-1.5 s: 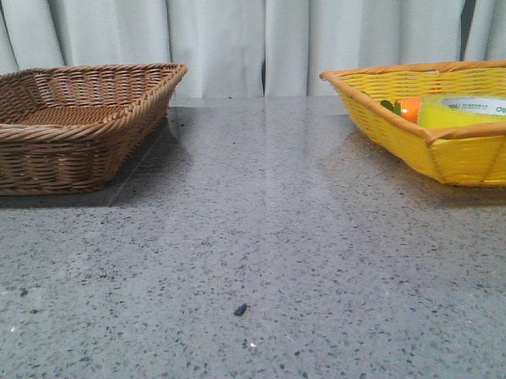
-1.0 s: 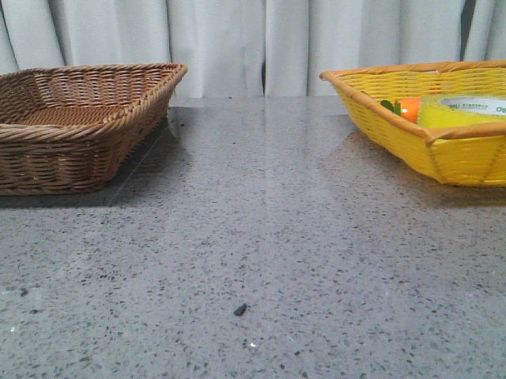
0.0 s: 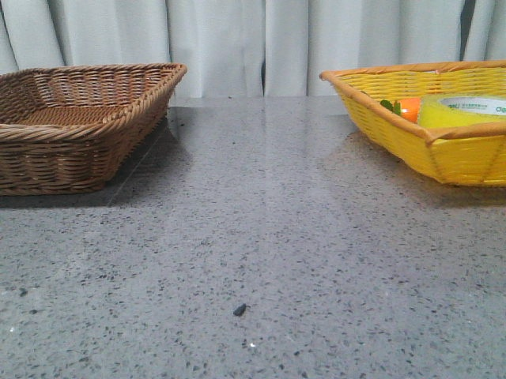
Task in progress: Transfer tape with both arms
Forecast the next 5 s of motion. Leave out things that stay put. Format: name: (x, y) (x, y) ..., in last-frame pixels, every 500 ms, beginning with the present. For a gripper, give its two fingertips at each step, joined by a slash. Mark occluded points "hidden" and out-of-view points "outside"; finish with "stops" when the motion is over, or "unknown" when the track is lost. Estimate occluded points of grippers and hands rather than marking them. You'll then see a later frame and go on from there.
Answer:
yellow tape roll: (474, 130) (474, 130) (474, 130) (474, 130) (474, 130) (482, 121) hidden (252, 104) (244, 144) stops
right gripper: outside outside outside outside (422, 126)/(481, 120) (434, 120)/(463, 109) outside (197, 105)/(224, 93) outside outside outside

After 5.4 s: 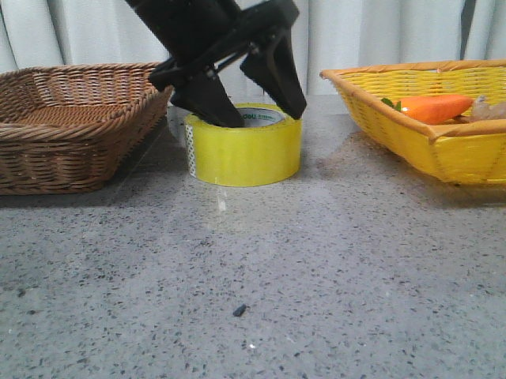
yellow tape roll: (244, 144) (252, 141) hidden (30, 17) (51, 86) (62, 121) stops
left gripper: (240, 130)/(299, 118) (276, 127)/(302, 123) outside outside outside outside outside outside outside outside outside

